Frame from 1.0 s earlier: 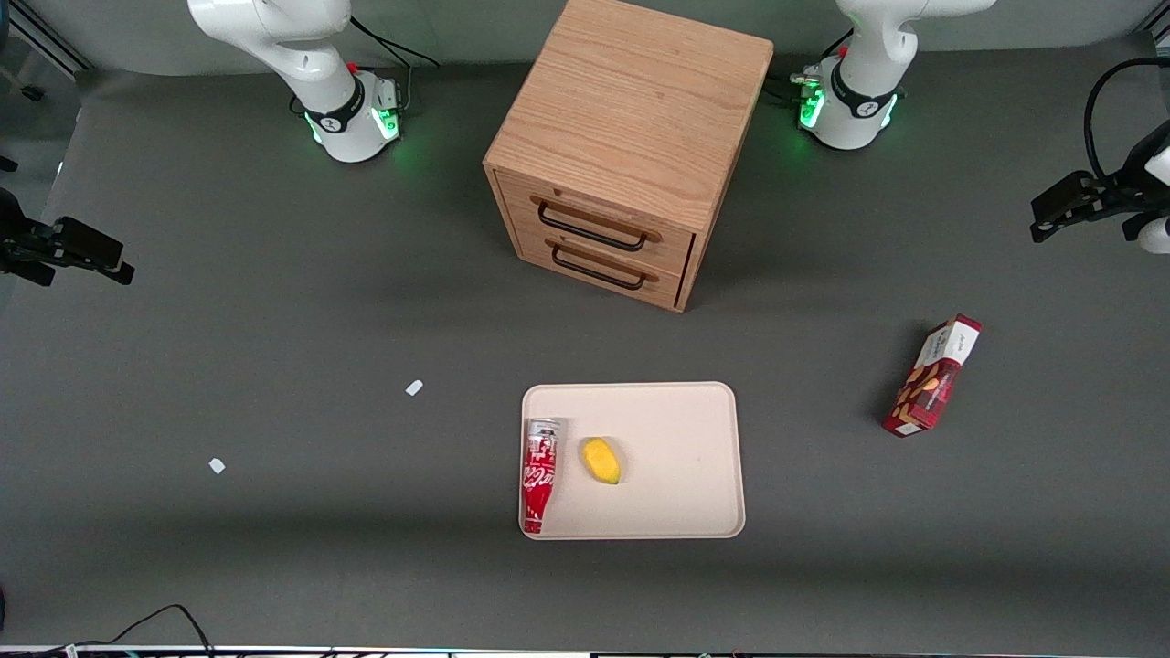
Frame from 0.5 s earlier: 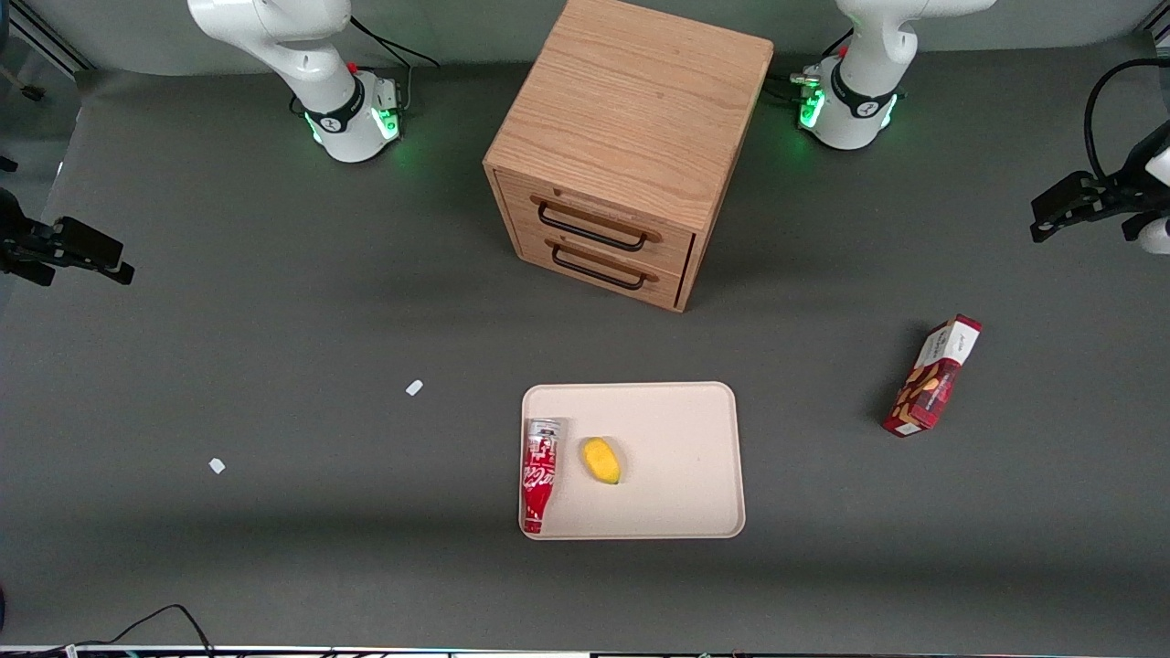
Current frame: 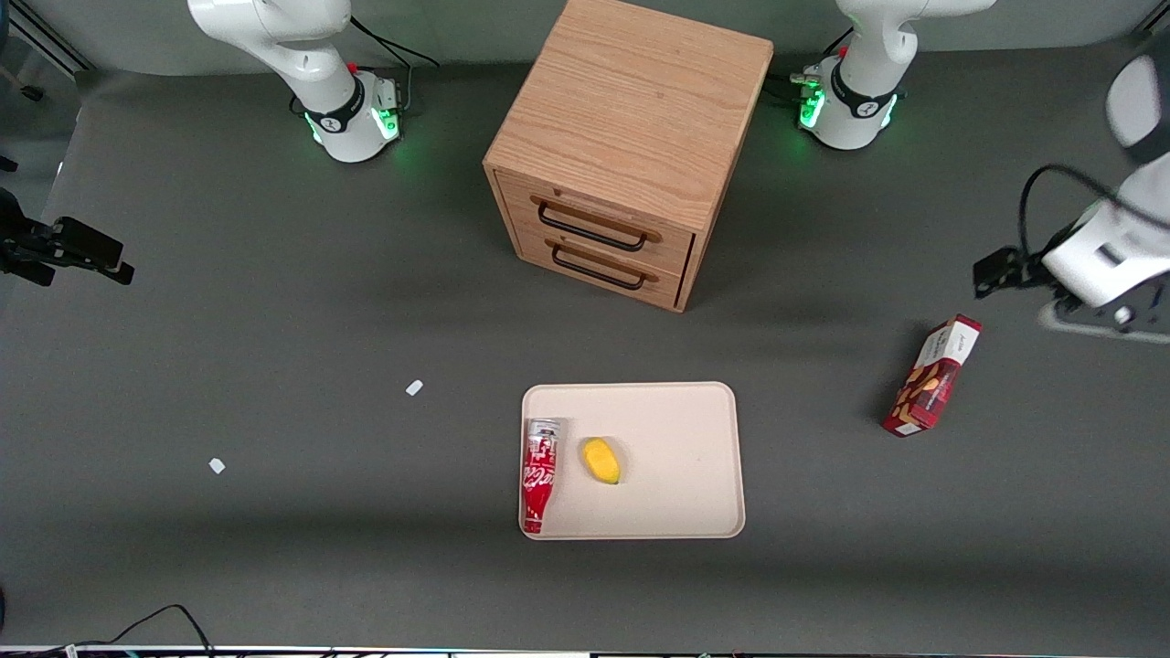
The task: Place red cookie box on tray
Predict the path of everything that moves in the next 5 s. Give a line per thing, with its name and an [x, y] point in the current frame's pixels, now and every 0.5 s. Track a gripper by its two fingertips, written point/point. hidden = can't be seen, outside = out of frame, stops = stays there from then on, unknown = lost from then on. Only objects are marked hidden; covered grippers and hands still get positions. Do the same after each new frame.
red cookie box: [932, 375] [932, 375] [932, 375] [931, 375] [929, 374] [942, 370] [932, 362] [835, 377] [739, 425] [726, 443] [722, 451]
gripper: [978, 295]/[1050, 303] [949, 360]/[1008, 379] [912, 367]/[964, 389] [912, 371]/[947, 387] [919, 378]/[928, 382] [937, 379]/[944, 382] [942, 366]/[951, 367] [810, 390]/[819, 391] [730, 435]/[738, 435] [722, 451]/[729, 452] [718, 458]/[726, 458]

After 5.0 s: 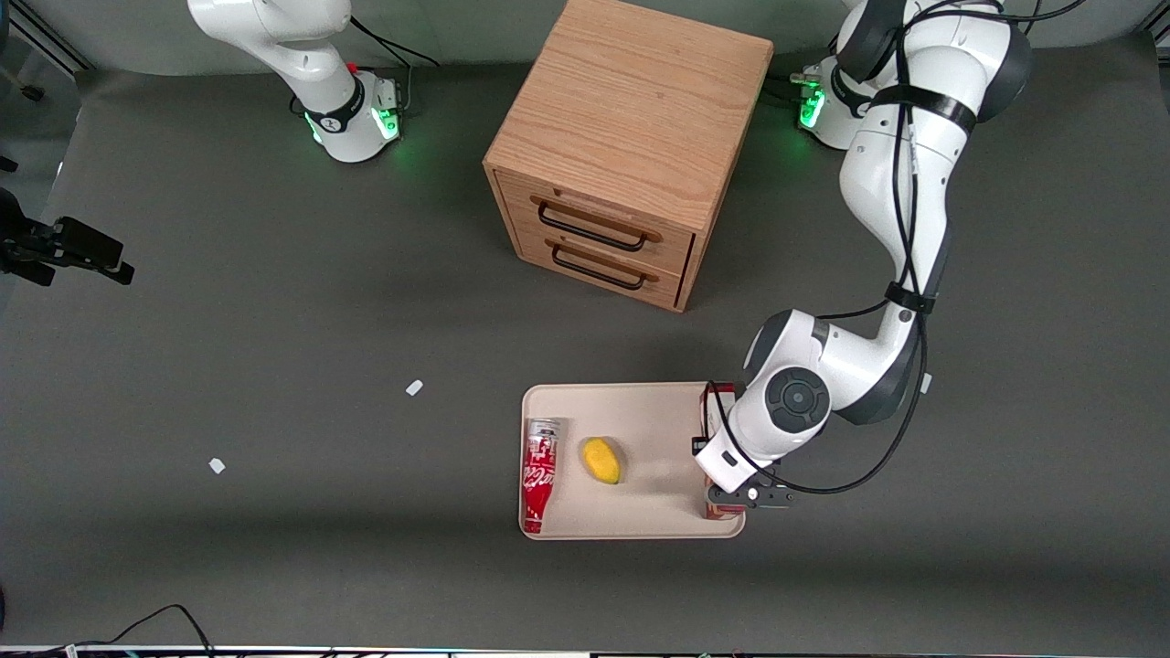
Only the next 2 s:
gripper: [718, 458]/[726, 459] [705, 462]/[742, 464] [721, 459]/[777, 456] [883, 378]/[952, 369] [998, 262]/[1076, 258]

